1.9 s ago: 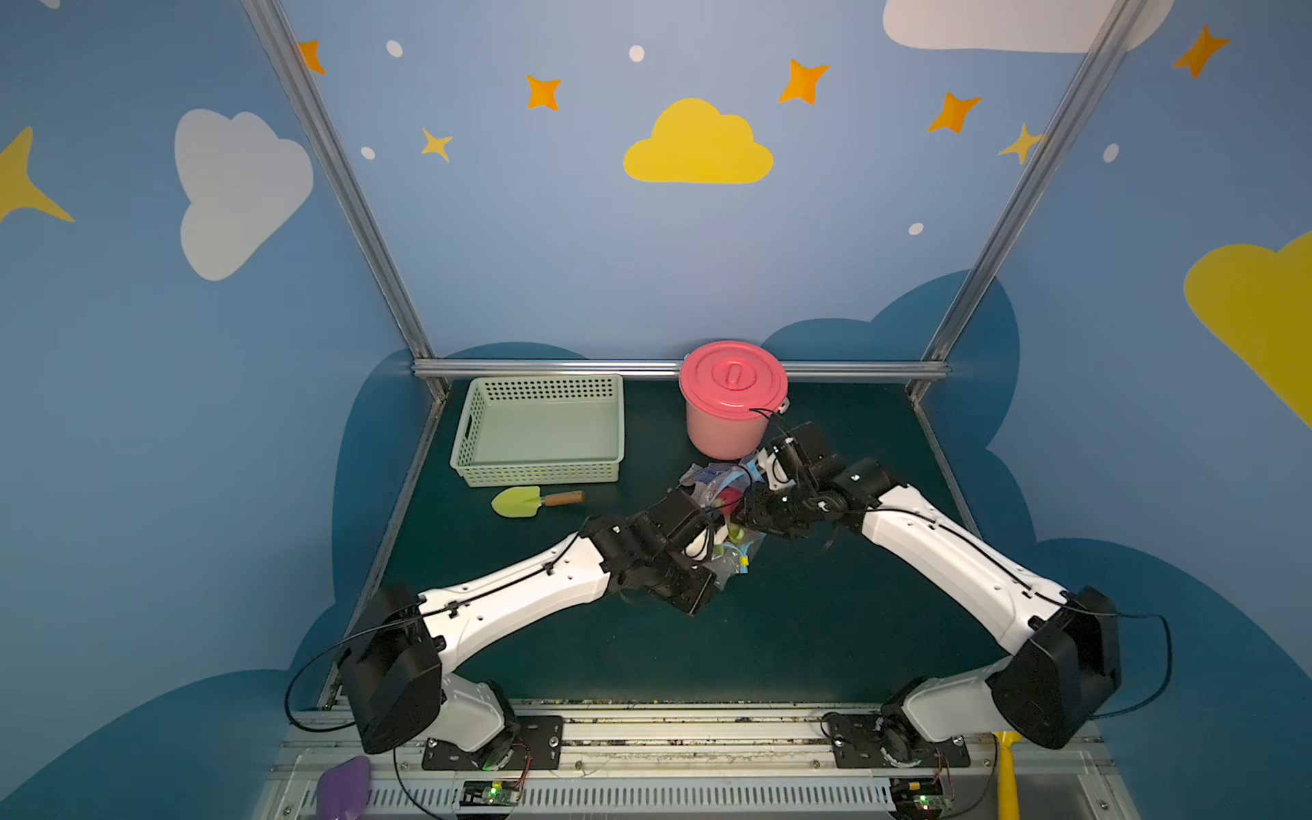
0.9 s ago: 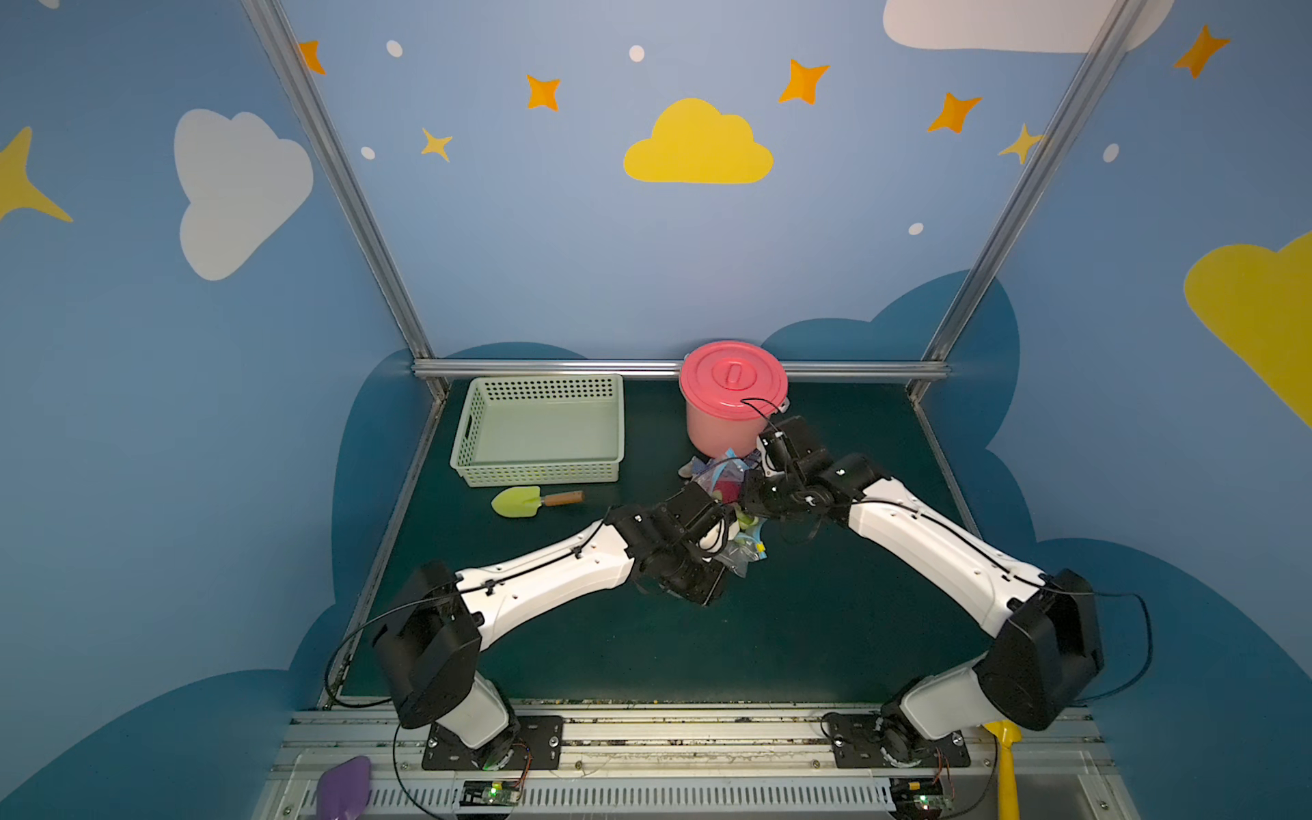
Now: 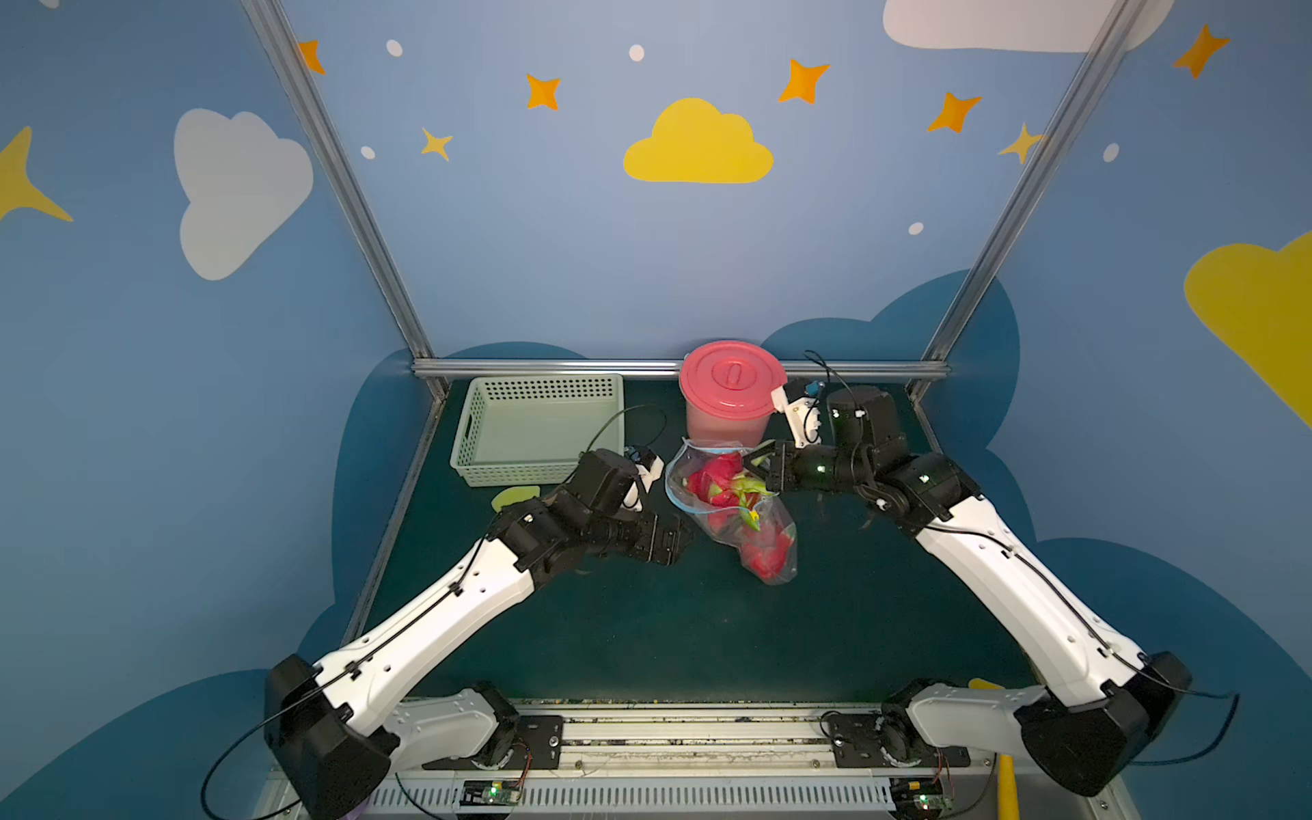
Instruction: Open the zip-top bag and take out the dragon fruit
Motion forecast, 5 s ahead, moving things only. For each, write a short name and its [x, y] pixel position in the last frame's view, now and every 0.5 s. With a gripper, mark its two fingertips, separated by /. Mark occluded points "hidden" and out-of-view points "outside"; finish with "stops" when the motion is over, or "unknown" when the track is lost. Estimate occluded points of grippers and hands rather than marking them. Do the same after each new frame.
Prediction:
clear zip-top bag: [734, 508] [699, 506] [718, 496] [698, 508] [691, 513] [692, 514] [693, 515] [699, 516] [705, 509] [715, 499] [724, 492]
pink dragon fruit: [720, 484] [705, 484] [703, 469] [691, 479] [687, 483] [687, 485] [687, 486] [693, 490] [701, 450] [651, 394] [570, 383]
pink dragon fruit: [765, 549] [695, 553] [740, 535] [711, 544] [702, 547] [704, 547] [705, 547] [708, 549] stops
left gripper: [691, 531]/[689, 549] [676, 484]/[674, 494] [676, 496]/[672, 506] [689, 471]/[686, 491] [693, 470]/[685, 492] [694, 481]/[676, 501] [695, 488]/[670, 506] [698, 485]/[673, 505] [697, 441]/[680, 462] [643, 384]/[632, 407] [572, 372]/[556, 395]
right gripper: [746, 459]/[748, 467] [726, 461]/[728, 469] [734, 437]/[736, 445] [709, 450]/[711, 459] [701, 457]/[703, 465] [700, 459]/[702, 468] [699, 461]/[701, 469] [702, 472]/[706, 480] [742, 489]/[744, 513] [751, 500]/[756, 529] [728, 494]/[738, 515]

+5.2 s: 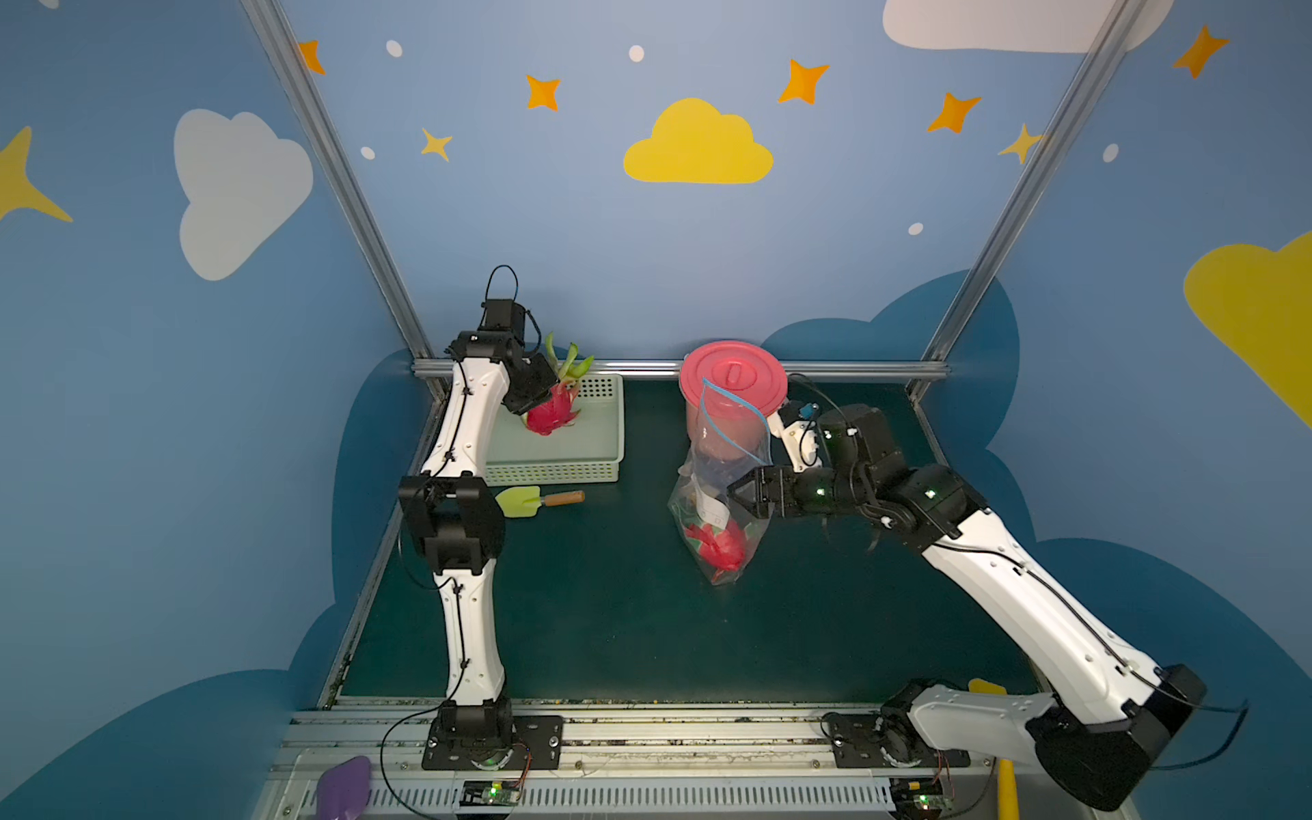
clear zip-top bag: [724, 492] [728, 492] [728, 492] [730, 505] [729, 519] [727, 521] [735, 521] stops
pink dragon fruit: [551, 404] [546, 417] [539, 425] stops
left gripper: [560, 389]/[539, 410] [560, 399]/[535, 422] [585, 368]/[568, 390] [639, 436]/[628, 456] [670, 499]/[659, 516] [679, 503]/[667, 517] [683, 499]/[673, 511] [689, 497]/[682, 508] [701, 486]/[695, 494] [706, 474]/[700, 483] [704, 464]/[698, 472]
right gripper: [728, 486]/[738, 506] [734, 417]/[740, 428] [734, 420]/[743, 429] [736, 471]/[752, 481] [728, 511]/[749, 523] [718, 508]/[738, 519] [734, 515]/[755, 524] [740, 521]/[762, 532] [740, 526]/[759, 544] [738, 524]/[753, 547] [727, 519]/[736, 544]

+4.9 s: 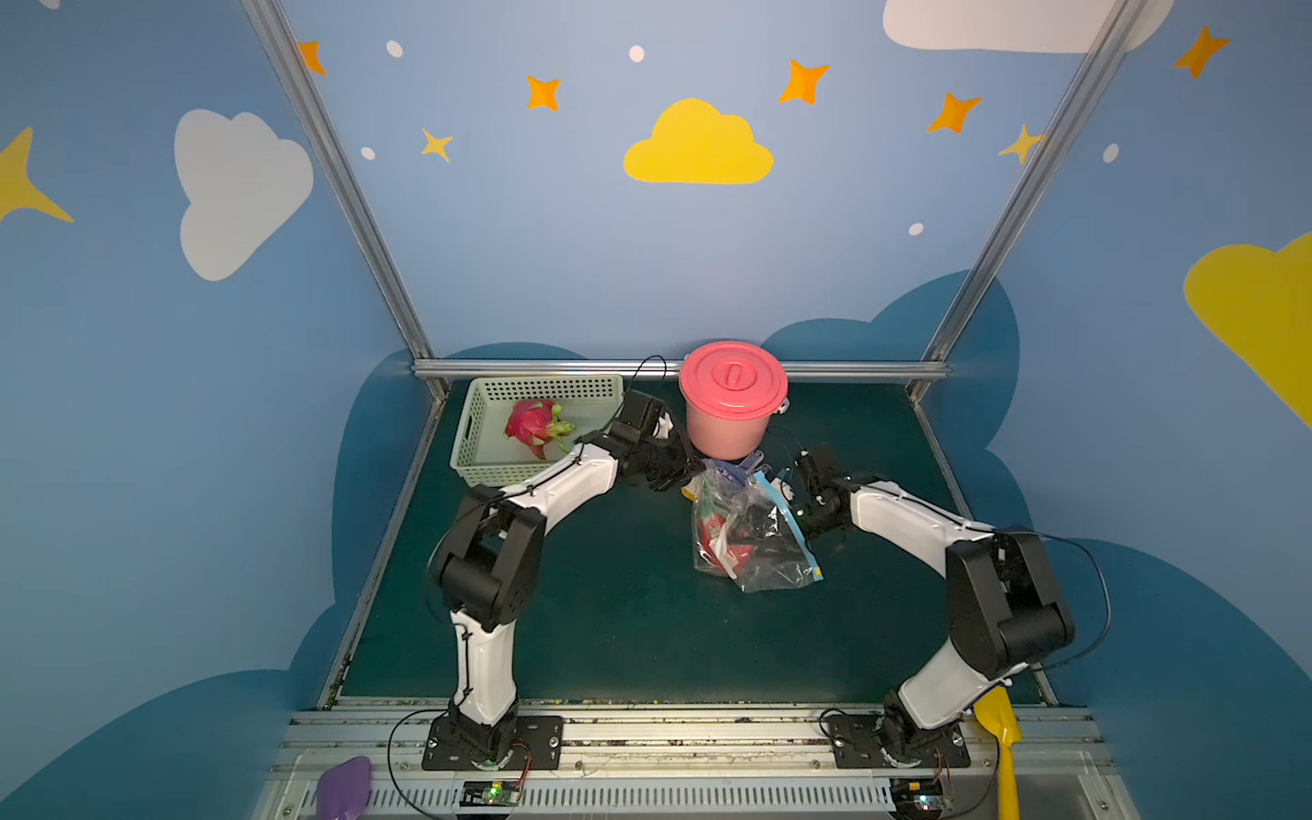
clear zip-top bag: [752, 529] [715, 504] [711, 509] [709, 507] [709, 506] [708, 506] stops
pink dragon fruit: [720, 543] [687, 484] [695, 500] [695, 503] [695, 500] [693, 500] [692, 500] [691, 488] [690, 489] [688, 491] [682, 500]
left gripper: [703, 469]/[697, 478] [709, 441]/[703, 449] [696, 459]/[690, 467] [688, 435]/[684, 443] [695, 424]/[689, 432] [693, 423]/[687, 431] [696, 425]/[690, 433] [702, 432]/[696, 441] [687, 438]/[681, 446] [675, 443]/[669, 451] [680, 450]/[673, 458]
right gripper: [730, 521]/[740, 545] [715, 512]/[720, 539] [711, 519]/[718, 544] [709, 521]/[718, 547] [709, 519]/[717, 545] [706, 519]/[714, 545] [707, 518]/[714, 545] [702, 512]/[707, 539] stops

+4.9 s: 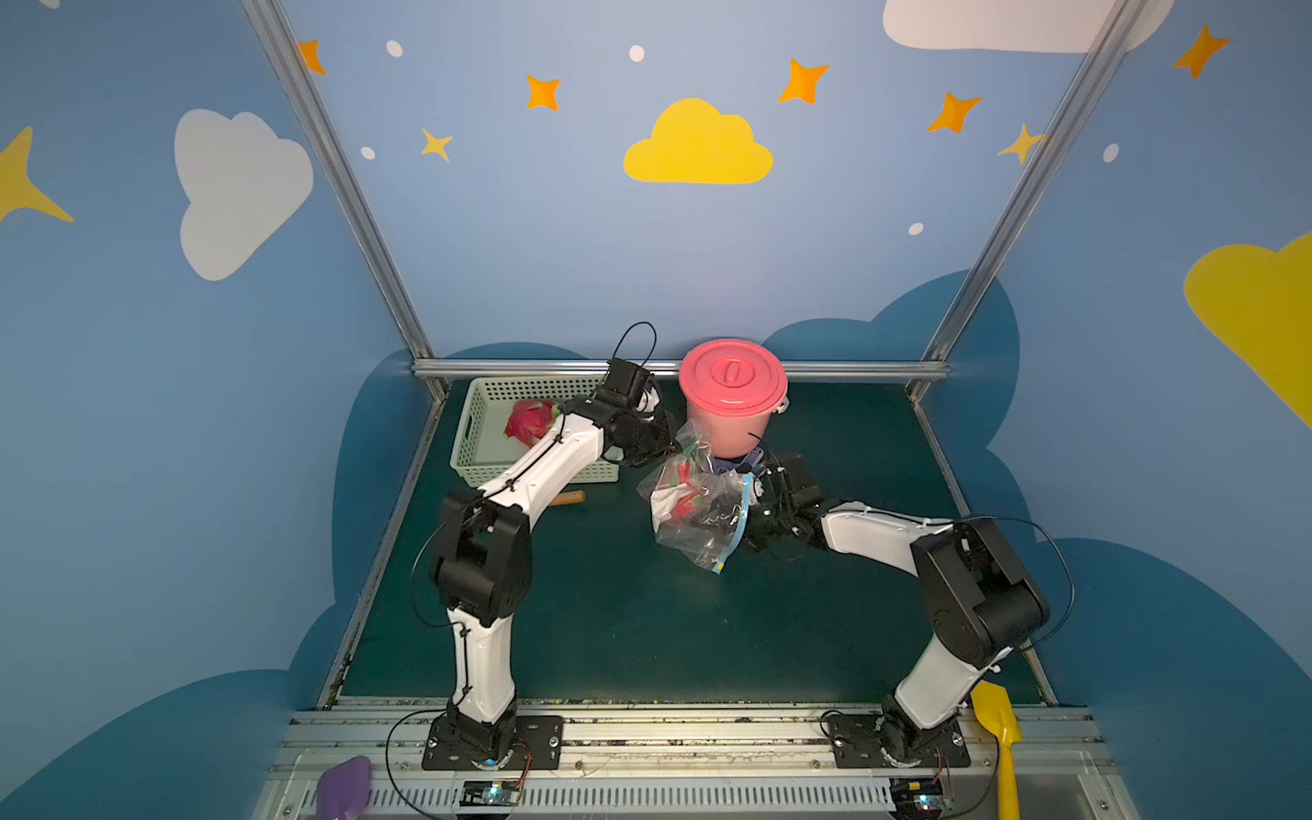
clear zip-top bag: [697, 504] [701, 523] [680, 530] [658, 538] [657, 533] [661, 526] [664, 524] [665, 528] [661, 536] stops
pink dragon fruit: [685, 496] [662, 527] [650, 532] [638, 538] [641, 536] [647, 532] [641, 531] [629, 532] stops
left gripper: [679, 445]/[672, 453] [687, 482]/[681, 490] [651, 505]/[646, 513] [616, 528]/[612, 537] [612, 529]/[608, 537] [616, 523]/[611, 531] [626, 505]/[621, 514] [629, 490]/[623, 499] [614, 490]/[608, 500] [605, 488]/[598, 499] [598, 486]/[590, 498]
right gripper: [695, 508]/[703, 537] [687, 521]/[693, 553] [674, 519]/[682, 547] [661, 517]/[671, 540] [653, 513]/[667, 533] [646, 508]/[665, 526] [656, 511]/[674, 533] [667, 519]/[683, 546] [663, 524]/[678, 554] stops

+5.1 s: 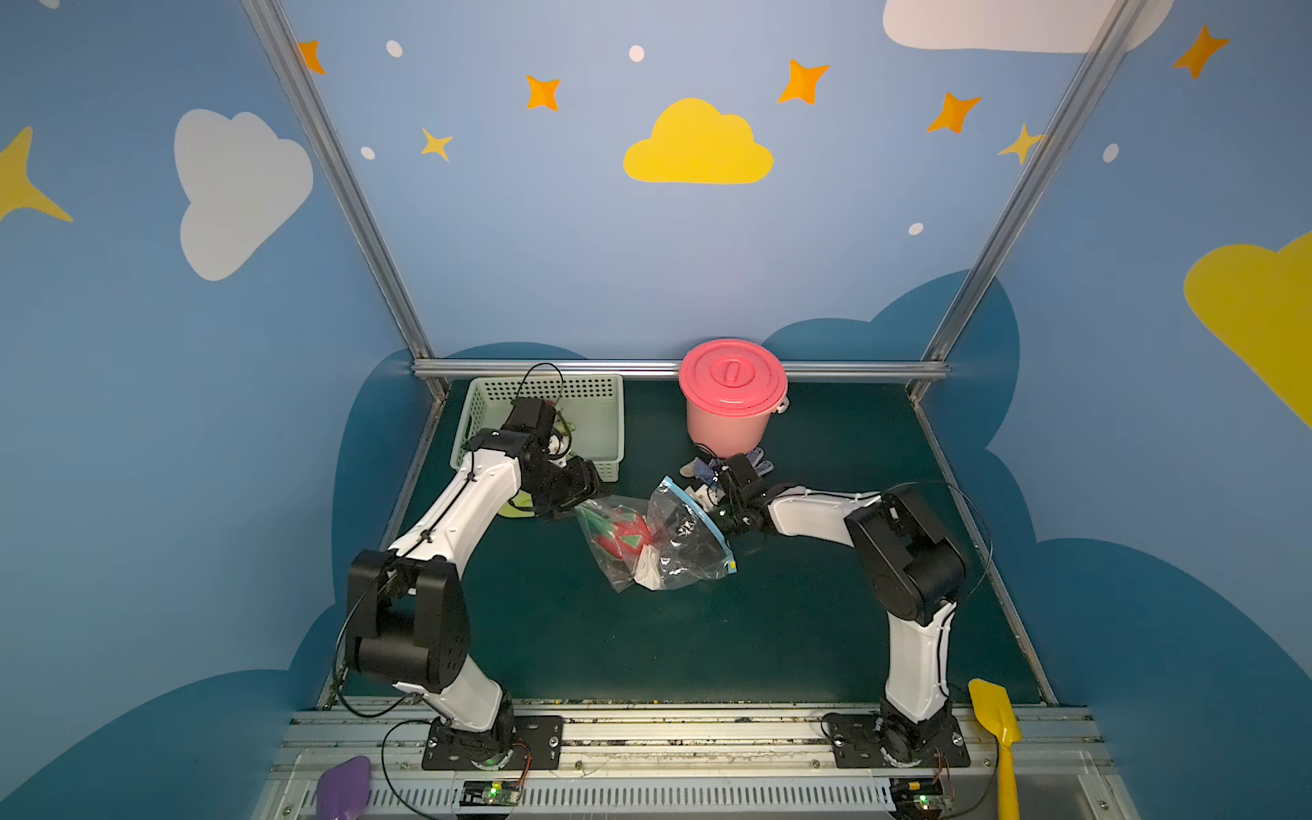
clear zip-top bag: [658, 537] [661, 533] [664, 530] [657, 538] [647, 550] [633, 560] [631, 566] [679, 565] [708, 573] [683, 575] [675, 569]
pink dragon fruit: [625, 537] [633, 532] [640, 528] [630, 539] [615, 555] [597, 568] [601, 583] [638, 599] [681, 614] [675, 609] [668, 603]
left gripper: [597, 486]/[588, 498] [624, 481]/[615, 493] [651, 477]/[642, 487] [636, 487]/[628, 497] [612, 501]/[604, 511] [584, 517]/[576, 527] [574, 546]/[568, 556] [573, 549]/[565, 560] [588, 553]/[572, 575] [603, 574]/[589, 594] [599, 580]/[587, 597]
right gripper: [662, 527]/[676, 558] [669, 525]/[679, 556] [675, 523]/[682, 554] [667, 530]/[675, 561] [655, 538]/[666, 571] [640, 545]/[652, 578] [650, 550]/[667, 573] [747, 528]/[754, 538] [759, 535]/[767, 548] [713, 542]/[730, 563] [698, 537]/[717, 557]

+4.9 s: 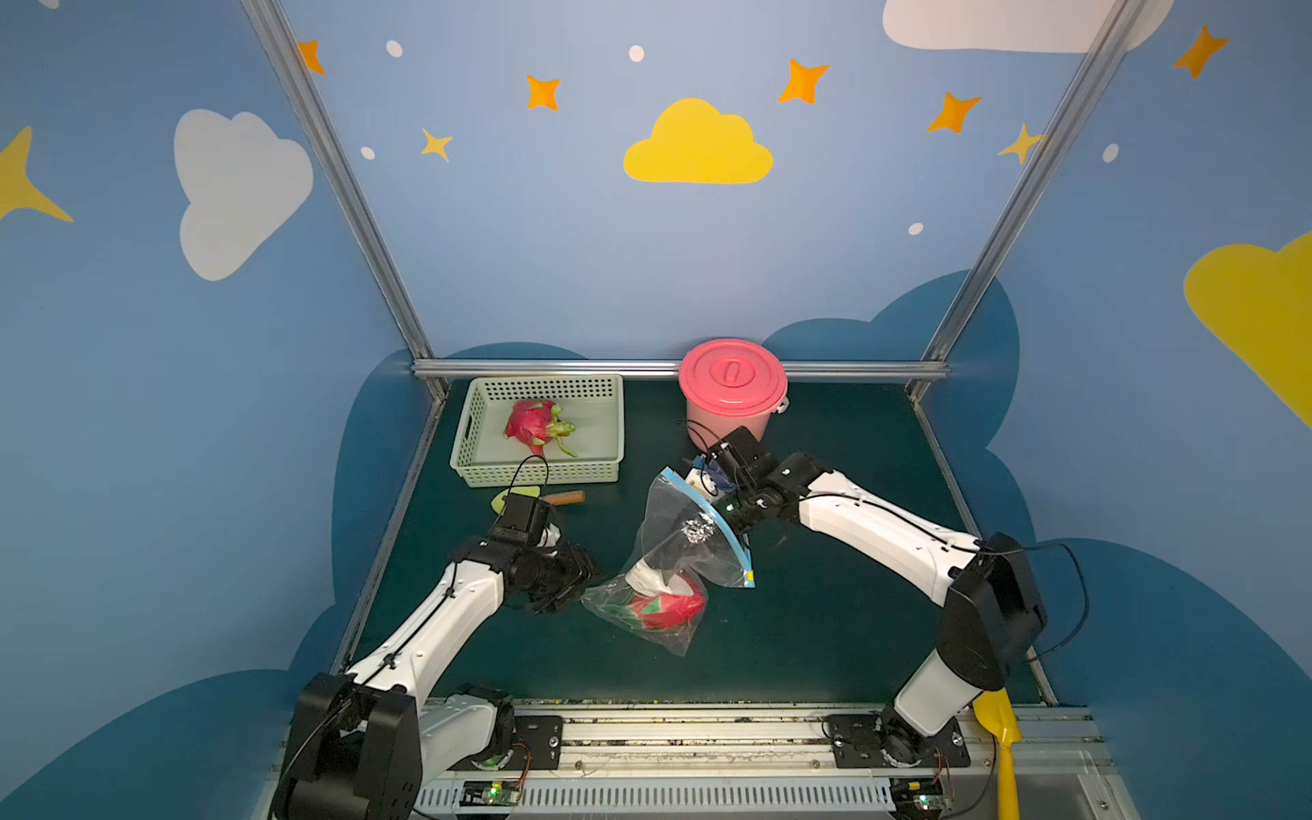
clear zip-top bag: [670, 564] [693, 588] [697, 579] [703, 569] [691, 571] [677, 583] [651, 592] [630, 599] [630, 602] [636, 603] [646, 603]
pink dragon fruit: [668, 603] [666, 603] [662, 599] [660, 598] [660, 600] [654, 610] [640, 622] [628, 633] [627, 635] [629, 633] [637, 632]
left gripper: [599, 576]/[584, 594] [603, 597]/[597, 605] [639, 535]/[623, 553] [651, 509]/[633, 530] [633, 544]/[620, 566] [629, 559]/[619, 576] [618, 564]/[608, 582] [595, 581]/[587, 598] [594, 571]/[580, 604] [590, 594]/[580, 613] [611, 552]/[601, 568]
right gripper: [685, 529]/[705, 549] [750, 570]/[765, 586] [740, 558]/[753, 576] [732, 546]/[748, 565] [708, 544]/[728, 559] [688, 557]/[709, 573] [656, 570]/[680, 585] [630, 580]/[656, 596] [622, 584]/[648, 600] [623, 584]/[650, 601] [646, 573]/[669, 590]

